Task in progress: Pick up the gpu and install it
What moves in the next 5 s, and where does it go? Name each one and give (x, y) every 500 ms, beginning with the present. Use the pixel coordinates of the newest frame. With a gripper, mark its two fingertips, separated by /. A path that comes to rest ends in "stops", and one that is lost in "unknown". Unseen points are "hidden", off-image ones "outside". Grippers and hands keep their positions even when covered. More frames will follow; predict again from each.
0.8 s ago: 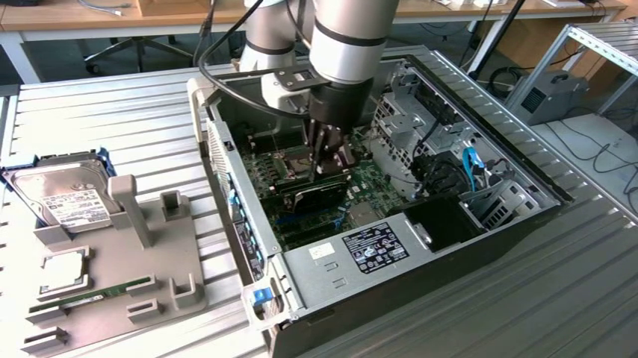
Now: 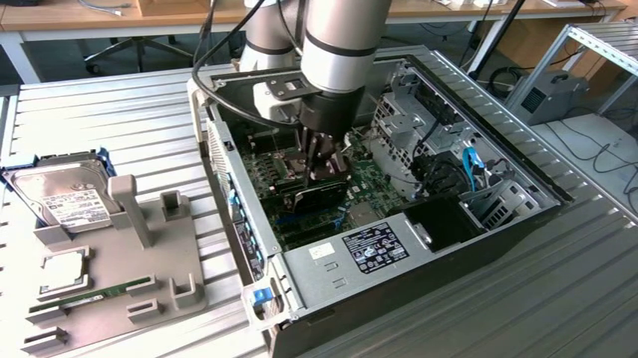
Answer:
gripper: (311, 183)/(311, 183) (300, 191)/(300, 191) (298, 193)/(298, 193) (298, 193)/(298, 193) (298, 193)/(298, 194) (299, 195)/(299, 195) (299, 195)/(299, 195) (300, 192)/(300, 192) (304, 189)/(305, 189) (311, 185)/(311, 186) (315, 183)/(315, 183)

